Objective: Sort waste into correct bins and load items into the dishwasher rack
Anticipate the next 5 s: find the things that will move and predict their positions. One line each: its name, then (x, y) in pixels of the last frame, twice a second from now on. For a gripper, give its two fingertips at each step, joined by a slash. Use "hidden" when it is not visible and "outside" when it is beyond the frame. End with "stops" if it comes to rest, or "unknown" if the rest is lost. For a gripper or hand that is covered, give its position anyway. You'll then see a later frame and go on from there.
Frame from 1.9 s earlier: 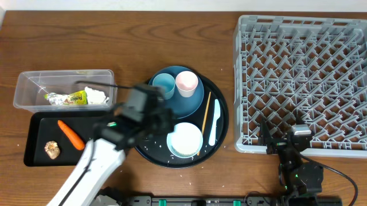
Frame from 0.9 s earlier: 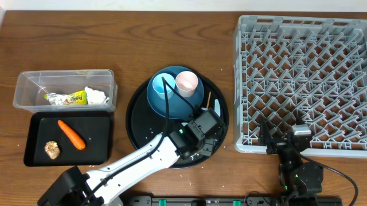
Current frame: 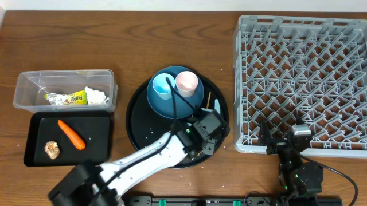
light blue bowl: (185, 140) (185, 140) (185, 140) (185, 140) (184, 140) (183, 140) (173, 138) hidden hidden hidden hidden
light blue cup: (164, 86) (164, 86) (164, 86) (164, 86) (164, 86) (164, 86) (170, 84) stops
pink cup: (186, 84) (186, 84) (186, 84) (186, 84) (186, 84) (186, 84) (193, 87) stops
wooden chopstick: (204, 124) (204, 124) (204, 124) (204, 124) (204, 124) (204, 124) (199, 130) stops
pale plastic knife: (214, 122) (214, 122) (214, 122) (214, 122) (214, 122) (214, 122) (211, 131) stops
robot's left gripper: (200, 141)/(211, 143) (200, 142)/(210, 144) (201, 144)/(208, 145) (200, 143)/(207, 144) (200, 143)/(206, 144) (202, 143)/(203, 143) (192, 143)/(192, 143) (186, 138)/(186, 138) (159, 127)/(159, 127) (112, 115)/(113, 115) (80, 119)/(81, 118)

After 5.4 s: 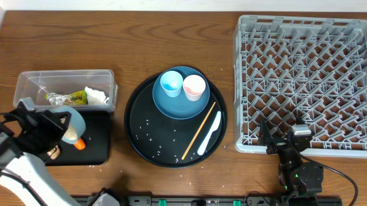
light blue bowl: (68, 124) (64, 119) (60, 116) (57, 120) (60, 118) (62, 118) (76, 113) (98, 103) (118, 99) (133, 115) (145, 126)
white rice: (69, 133) (66, 141) (72, 143) stops
robot's left gripper: (68, 112)/(69, 112) (58, 112)/(57, 112) (51, 113)/(51, 112) (49, 116)/(48, 116) (52, 114)/(52, 114) (54, 114)/(53, 114) (54, 114)/(54, 113) (78, 102)/(78, 101) (123, 94)/(123, 94) (148, 111)/(149, 111) (163, 126)/(164, 126)

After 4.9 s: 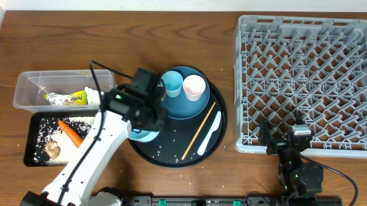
light blue bowl: (143, 124) (153, 135) (158, 138) stops
robot's left gripper: (161, 123)/(162, 123) (170, 134)/(171, 135) (166, 134)/(179, 137) (127, 105)/(156, 101) (119, 104)/(148, 99) stops
robot's right gripper: (263, 118)/(294, 116) (263, 118)/(294, 116) (263, 118)/(294, 116) (263, 118)/(294, 116) (263, 118)/(294, 116) (258, 120)/(285, 117) (259, 124)/(288, 124) (237, 104)/(251, 106) (184, 126)/(200, 124) (172, 130)/(179, 129) (170, 136)/(177, 135)

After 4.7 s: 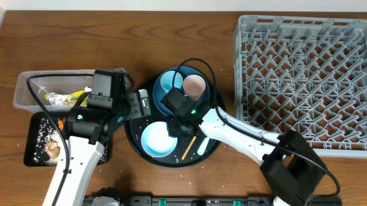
light blue bowl: (159, 139) (159, 139) (159, 139) (159, 139) (158, 140) (159, 140) (158, 139) (200, 129) (297, 100) (366, 85) (365, 75)
robot's right gripper: (172, 130)/(178, 130) (172, 138)/(178, 137) (174, 136)/(176, 136) (175, 136)/(175, 136) (174, 137)/(174, 137) (174, 136)/(174, 136) (176, 135)/(176, 135) (216, 127)/(216, 127) (330, 106)/(330, 106) outside outside

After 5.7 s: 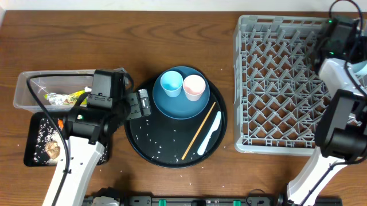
light blue bowl: (364, 62) (352, 62) (340, 62) (336, 64) stops
robot's right gripper: outside outside (337, 46)/(339, 45) (305, 37)/(321, 26) (319, 32)/(354, 22) (241, 78)/(256, 78) (199, 120)/(210, 120) (202, 129)/(206, 131) (206, 134)/(210, 136) (207, 134)/(212, 136) (209, 133)/(209, 133)

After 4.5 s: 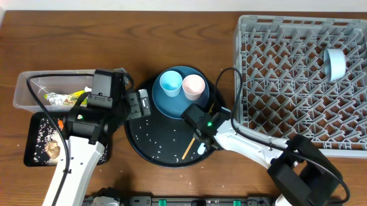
wooden chopstick: (198, 130) (197, 128) (206, 132) stops
pale plastic knife: (210, 132) (210, 130) (211, 128) (210, 122) (217, 118) (215, 118) (214, 118) (214, 118) (214, 118) hidden hidden
robot's right gripper: (207, 134)/(212, 136) (209, 133)/(209, 133) (209, 128)/(209, 128) (207, 122)/(207, 122) (232, 117)/(232, 117) (243, 122)/(243, 122) (204, 119)/(217, 124) (210, 117)/(217, 127) (212, 118)/(216, 127) (212, 116)/(216, 126) (211, 115)/(215, 125)

